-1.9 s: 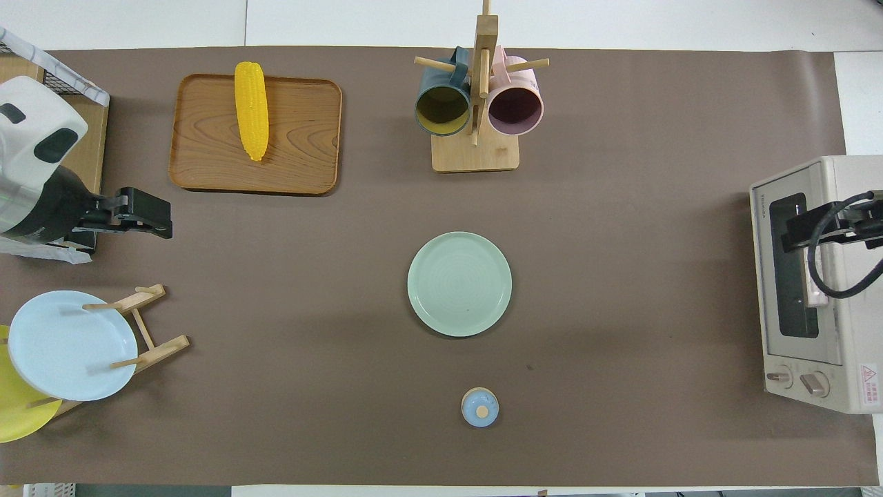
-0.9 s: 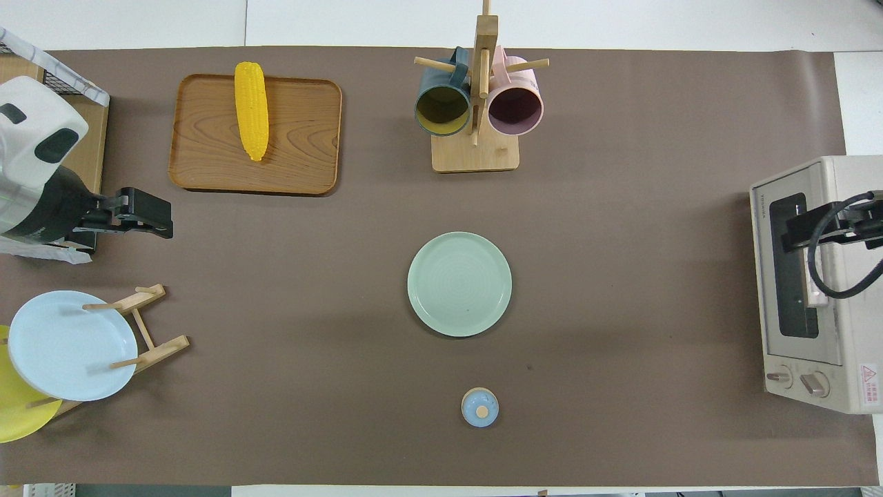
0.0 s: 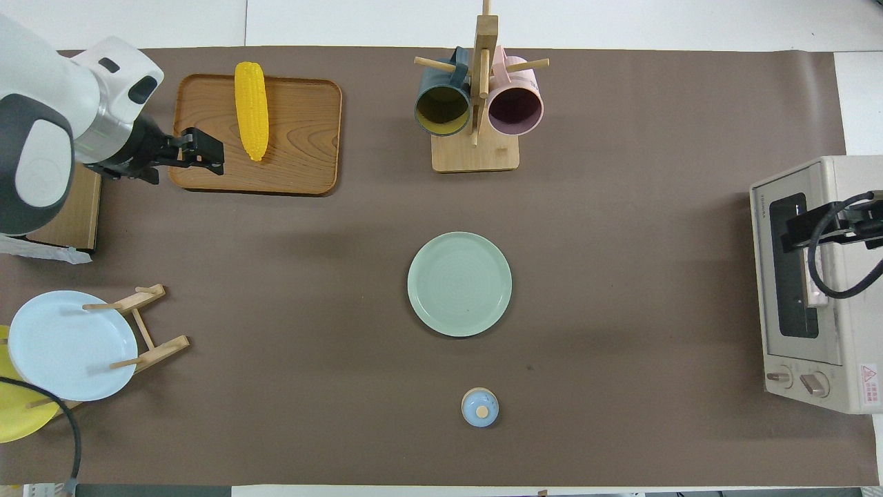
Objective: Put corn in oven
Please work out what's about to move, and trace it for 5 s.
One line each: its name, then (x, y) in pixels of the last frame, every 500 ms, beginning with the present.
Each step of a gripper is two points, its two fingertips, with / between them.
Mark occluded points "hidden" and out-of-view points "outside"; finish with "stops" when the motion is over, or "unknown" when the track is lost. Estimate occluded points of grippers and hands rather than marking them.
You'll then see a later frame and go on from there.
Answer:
yellow corn cob: (251, 110) (251, 110) (251, 110) (251, 110) (251, 110) (241, 114) (211, 133) (276, 216) (386, 271) (422, 278) (458, 284)
robot's left gripper: (214, 163)/(153, 173) (255, 112)/(205, 121) (262, 95)/(213, 100) (268, 101)/(221, 102) (267, 105)/(234, 106) (258, 105)/(231, 106) (222, 125)/(186, 129) (298, 207)/(260, 212) (405, 251)/(372, 255) (455, 258)/(425, 263) (471, 269)/(443, 273)

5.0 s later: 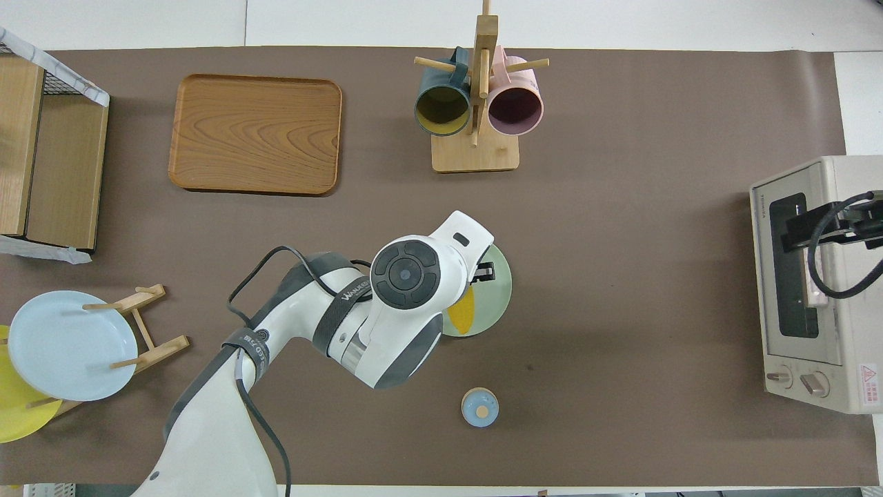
toaster oven door with glass window: (795, 261) (795, 261) (795, 261) (795, 261) (795, 261) (795, 261) (795, 261) (795, 261) (794, 261) (788, 261) (769, 263)
robot's left gripper: (471, 269)/(443, 273) (474, 276)/(446, 280) (480, 275)/(438, 280) (467, 255)/(418, 264) (371, 192)/(317, 207) (276, 161)/(220, 178) (190, 163)/(128, 175) (177, 204)/(108, 215) (174, 228)/(103, 239) (182, 231)/(112, 240) (193, 232)/(123, 241)
robot's right gripper: (870, 239)/(792, 243) (870, 239)/(792, 243) (870, 239)/(792, 243) (864, 241)/(790, 245) (801, 264)/(788, 264) (804, 272)/(803, 272) (813, 272)/(812, 272) (815, 276)/(814, 276) (815, 279)/(814, 279) (807, 279)/(806, 279) (765, 277)/(764, 278)

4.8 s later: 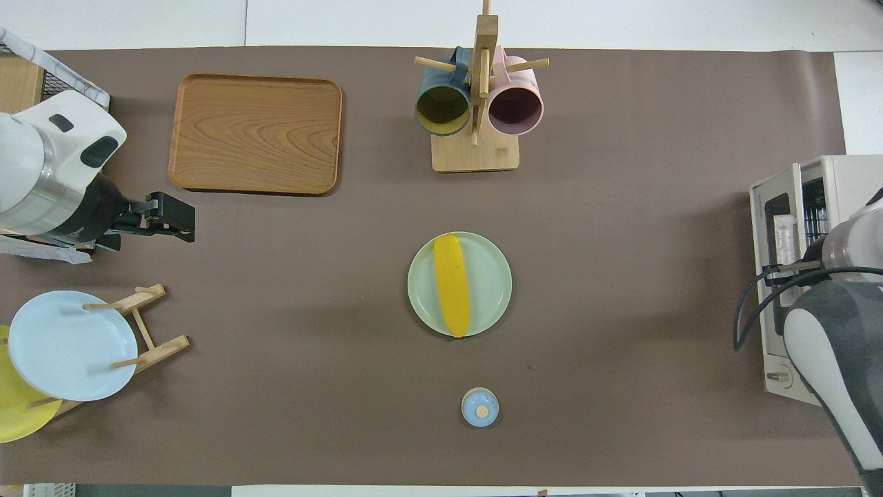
yellow corn cob: (451, 284) (451, 284) (451, 284) (451, 284) (451, 284) (451, 284) hidden (451, 284) (451, 284) (451, 284) (463, 299)
toaster oven door with glass window: (780, 262) (750, 265) (723, 268) (716, 269) stops
robot's right gripper: (787, 278)/(786, 278) (717, 277)/(717, 277) (674, 273)/(673, 273) (662, 272)/(662, 272) (608, 264)/(608, 264) (580, 265)/(542, 269) (522, 260)/(465, 265) (416, 280)/(364, 284) (425, 288)/(390, 293) (427, 296)/(402, 299) (418, 301)/(415, 301)

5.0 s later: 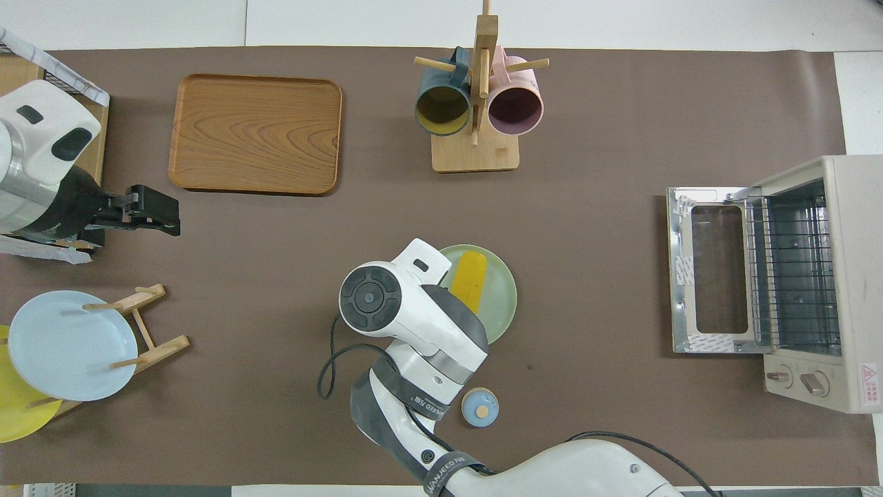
yellow corn cob: (464, 300) (519, 270) (602, 245) hidden hidden hidden hidden hidden hidden hidden (781, 258)
light green plate: (465, 295) (527, 269) (611, 248) (718, 240) (749, 239) (782, 245) (807, 256) hidden hidden hidden (792, 268)
robot's right gripper: (418, 301)/(415, 301) (446, 290)/(445, 291) (557, 253)/(555, 253) (659, 250)/(657, 250) (689, 244)/(687, 244) (711, 252)/(709, 253) (739, 266)/(738, 267) (753, 275)/(752, 275) (749, 276)/(728, 281) (718, 262)/(701, 267) (669, 263)/(669, 263)

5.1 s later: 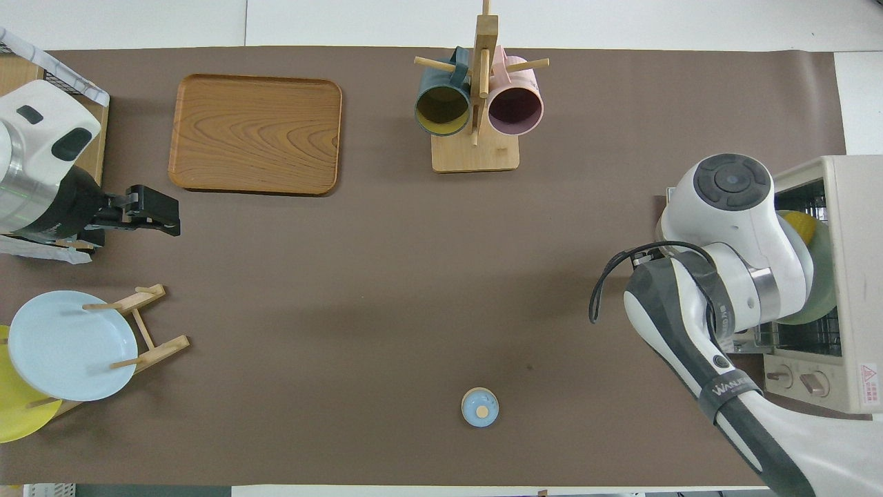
light green plate: (792, 268) (792, 268) (792, 268) (793, 268) (803, 266) hidden (839, 266) stops
toaster oven door with glass window: (716, 269) (716, 269) (716, 269) (716, 269) (720, 269) (786, 262) (794, 261) stops
robot's right gripper: (665, 268)/(664, 268) (654, 271)/(653, 271) (650, 278)/(649, 278) (662, 276)/(662, 276) (675, 275)/(674, 275) (782, 266)/(782, 267) (804, 263)/(800, 263) (849, 238)/(817, 244) (859, 227)/(787, 240) (854, 218)/(783, 230) (853, 219)/(780, 227)

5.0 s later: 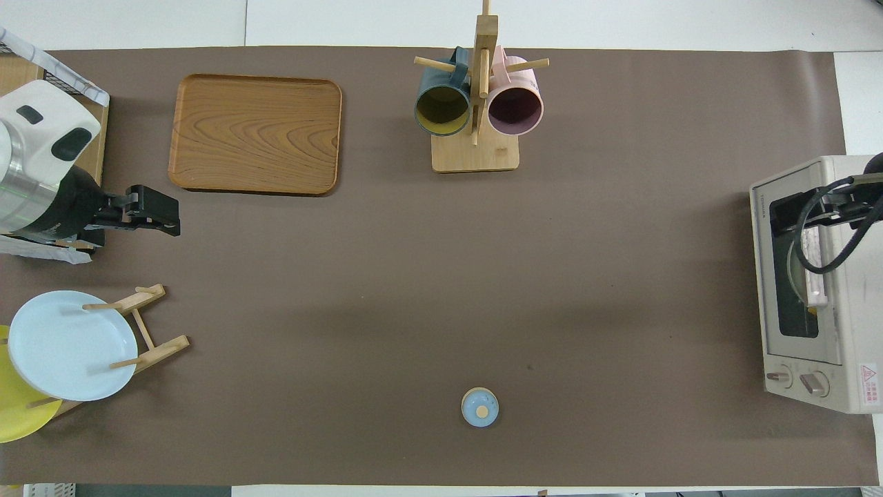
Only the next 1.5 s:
robot's right gripper: (853, 219)/(780, 227) (850, 215)/(777, 223) (836, 213)/(762, 223) (845, 214)/(772, 223)

